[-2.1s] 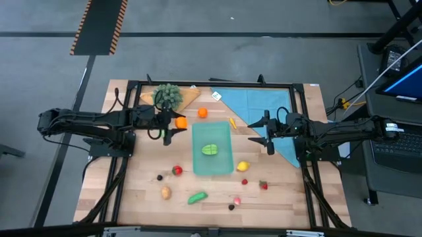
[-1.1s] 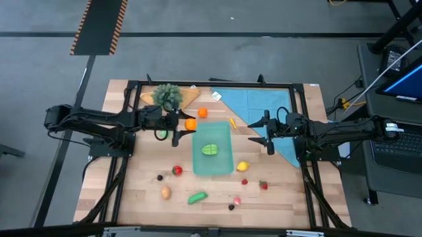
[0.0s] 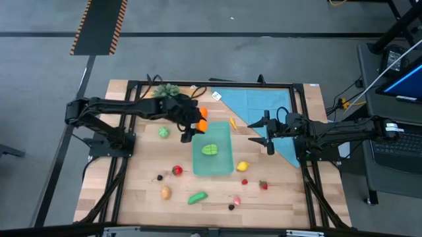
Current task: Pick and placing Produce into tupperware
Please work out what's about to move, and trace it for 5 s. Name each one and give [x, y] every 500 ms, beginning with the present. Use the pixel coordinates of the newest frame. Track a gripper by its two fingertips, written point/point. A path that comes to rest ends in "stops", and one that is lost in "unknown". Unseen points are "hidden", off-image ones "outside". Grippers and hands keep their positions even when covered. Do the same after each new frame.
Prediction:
orange bell pepper: [202, 126] [202, 124] [206, 130] [209, 134] [210, 136] [210, 136] [210, 136] [204, 137] [200, 136] [200, 134] [200, 132]
robot's left gripper: [206, 122]/[204, 132] [207, 121]/[205, 132] [210, 127]/[209, 136] [213, 132]/[211, 141] [212, 133]/[211, 142] [212, 133]/[211, 143] [213, 133]/[211, 143] [213, 132]/[211, 143] [212, 127]/[210, 139] [202, 131]/[200, 143] [190, 128]/[188, 141]

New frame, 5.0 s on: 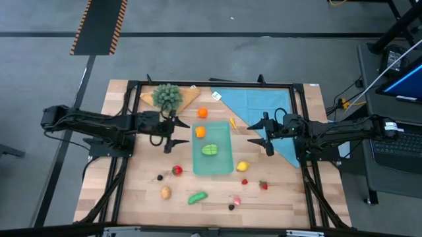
robot's right gripper: [248, 140]/[247, 130] [247, 139]/[247, 129] [247, 137]/[248, 127] [249, 149]/[247, 138] [249, 158]/[246, 146] [248, 170]/[246, 158] [246, 173]/[245, 162] [245, 174]/[244, 163] stops

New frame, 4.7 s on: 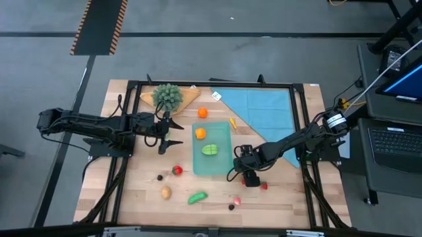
yellow lemon: hidden hidden hidden [245, 157] [248, 147] [251, 141] [252, 142] [243, 138] [231, 133] [222, 130] [220, 129]
robot's right gripper: [243, 174]/[241, 165] [242, 174]/[241, 165] [241, 172]/[241, 163] [243, 164]/[243, 155] [247, 152]/[247, 143] [248, 145]/[249, 136] [250, 149]/[249, 139] [243, 145]/[243, 135] [228, 138]/[229, 128] [218, 134]/[219, 125] [219, 136]/[219, 127]

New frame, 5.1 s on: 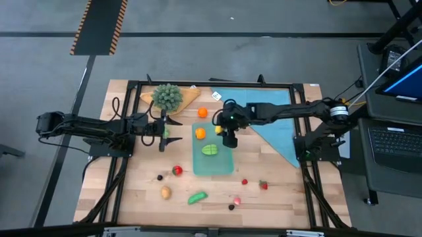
yellow lemon: [220, 129] [218, 134] [217, 136] [217, 135] [213, 134] [214, 132] [218, 136] [221, 140] [221, 140] [218, 136] [215, 133]
robot's left gripper: [183, 125]/[183, 138] [183, 126]/[182, 139] [183, 126]/[182, 139] [183, 126]/[182, 139] [183, 132]/[181, 144] [181, 130]/[179, 143] [177, 126]/[176, 139] [175, 132]/[173, 145] [175, 146]/[173, 160] [174, 159]/[175, 173] [171, 160]/[174, 173]
robot's right gripper: [218, 135]/[219, 127] [216, 140]/[217, 132] [216, 142]/[217, 133] [216, 141]/[217, 129] [214, 139]/[214, 126] [228, 137]/[229, 123] [250, 140]/[249, 126] [252, 141]/[251, 127] stops

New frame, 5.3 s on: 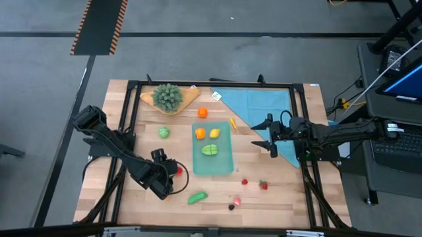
red tomato: [177, 170] [177, 170] hidden hidden hidden hidden hidden [189, 179] [193, 182] stops
robot's left gripper: [170, 162]/[173, 175] [173, 165]/[176, 177] [175, 166]/[178, 179] [176, 167]/[178, 180] [177, 167]/[179, 180] [177, 168]/[180, 181] [176, 168]/[179, 180] [177, 166]/[180, 178] [179, 167]/[181, 179] [187, 171]/[187, 184] [189, 173]/[187, 186]

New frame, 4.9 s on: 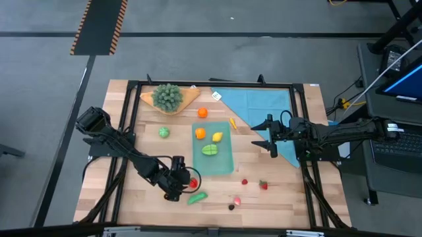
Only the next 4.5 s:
robot's left gripper: [189, 173]/[188, 186] [191, 176]/[190, 189] [191, 178]/[189, 190] [196, 181]/[192, 193] [198, 180]/[194, 191] [199, 180]/[196, 192] [199, 180]/[196, 192] [198, 181]/[195, 193] [195, 180]/[192, 192] [193, 179]/[191, 191]

